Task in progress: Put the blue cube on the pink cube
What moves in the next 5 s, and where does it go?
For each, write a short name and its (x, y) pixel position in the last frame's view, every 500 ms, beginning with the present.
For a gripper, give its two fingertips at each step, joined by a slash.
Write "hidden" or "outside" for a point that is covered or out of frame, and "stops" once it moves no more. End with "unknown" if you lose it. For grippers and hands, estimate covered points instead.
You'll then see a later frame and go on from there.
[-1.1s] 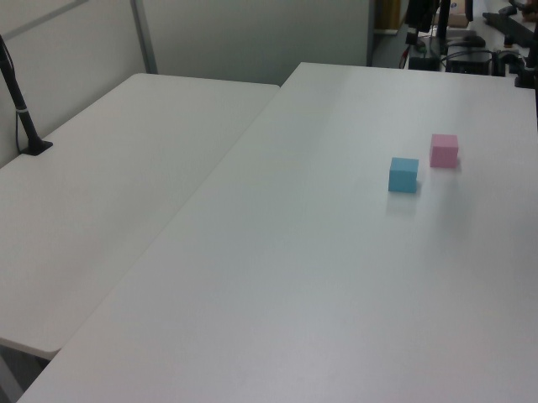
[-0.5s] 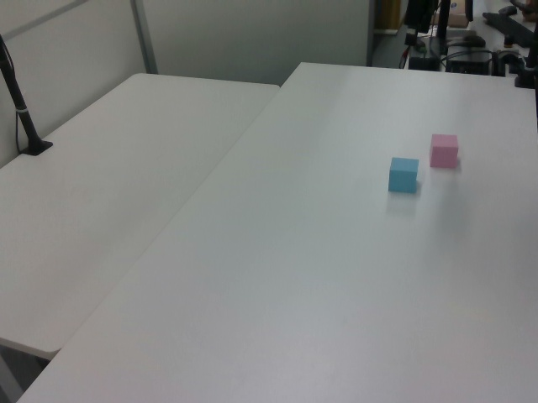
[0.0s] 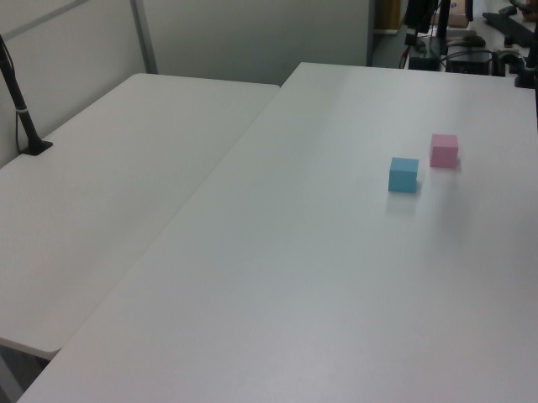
blue cube: (403, 175) (403, 175) (403, 175) (403, 175) (403, 175) (403, 175) (414, 151) (432, 128) (446, 125) (450, 127) (451, 129)
gripper: (422, 34)/(410, 46) (423, 35)/(413, 48) (425, 65)/(432, 80) (420, 111)/(423, 129) (416, 145)/(414, 164) (409, 162)/(405, 182) (415, 150)/(413, 162) (435, 119)/(436, 130) (450, 116)/(451, 127) (453, 116)/(454, 130) (457, 100)/(457, 119)

